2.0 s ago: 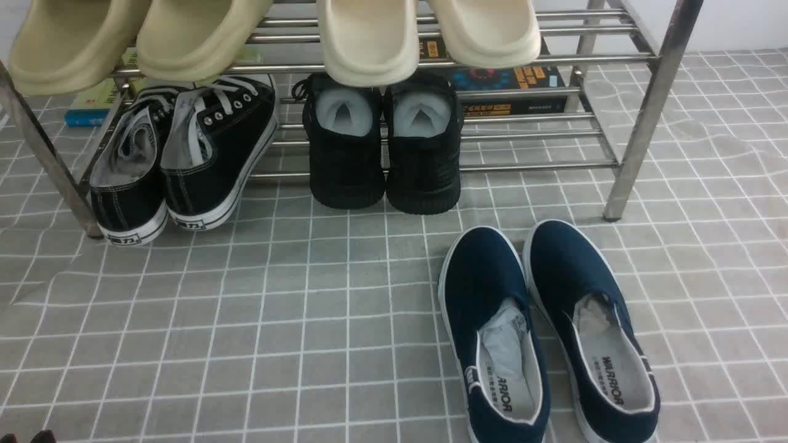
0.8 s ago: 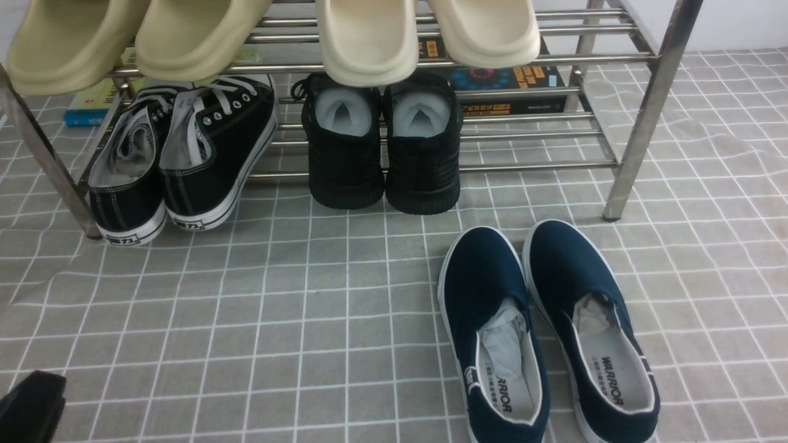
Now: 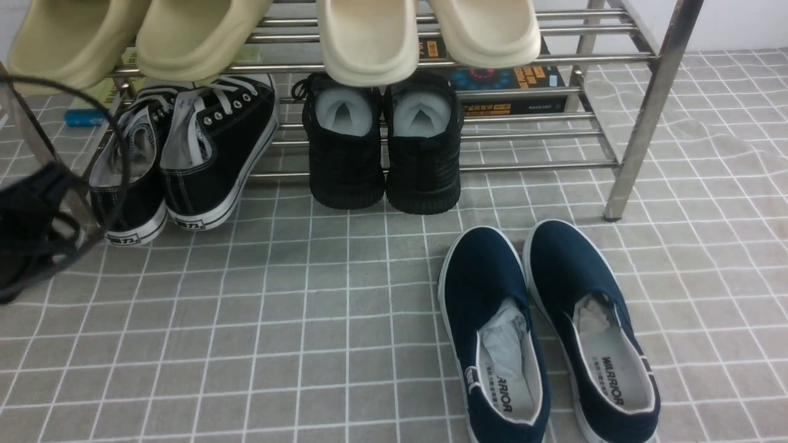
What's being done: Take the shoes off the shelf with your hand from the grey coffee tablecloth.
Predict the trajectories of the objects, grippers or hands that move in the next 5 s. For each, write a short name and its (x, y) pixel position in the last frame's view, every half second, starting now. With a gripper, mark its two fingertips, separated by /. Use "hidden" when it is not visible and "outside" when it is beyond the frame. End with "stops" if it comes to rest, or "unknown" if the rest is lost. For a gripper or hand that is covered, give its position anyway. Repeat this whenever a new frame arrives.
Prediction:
black canvas sneaker with white laces: (138, 160) (140, 163) (142, 168) (139, 177) (98, 248) (100, 324) (111, 336) stops
black canvas sneaker with white laces: (218, 146) (218, 146) (218, 146) (218, 146) (218, 146) (218, 146) (218, 146) (219, 147) (220, 147) (229, 163) (209, 224)
robot's left gripper: (46, 260)/(62, 243) (99, 212)/(121, 161) (110, 234)/(131, 189) (111, 230)/(118, 217) (22, 304)/(26, 298) (14, 395)/(19, 389) (24, 350)/(76, 310) (121, 200)/(150, 161) (154, 205)/(179, 169) (187, 217)/(193, 211) (115, 269)/(121, 264)

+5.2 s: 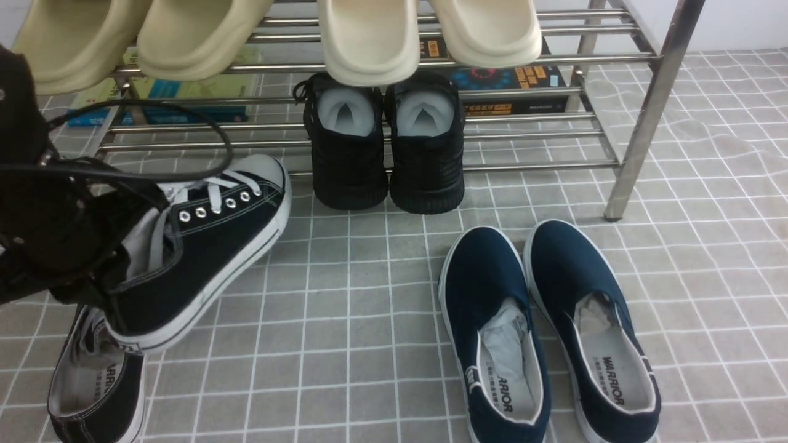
black canvas sneaker with white laces: (197, 251) (213, 307) (214, 334) (204, 329) (204, 333) stops
robot's left gripper: (110, 298)/(117, 294) (155, 356)/(161, 351) (134, 399)/(139, 393) (139, 386)/(145, 378) (91, 387)/(134, 367) (22, 379)/(22, 379) outside (10, 390)/(12, 390) (28, 434)/(32, 434) outside outside

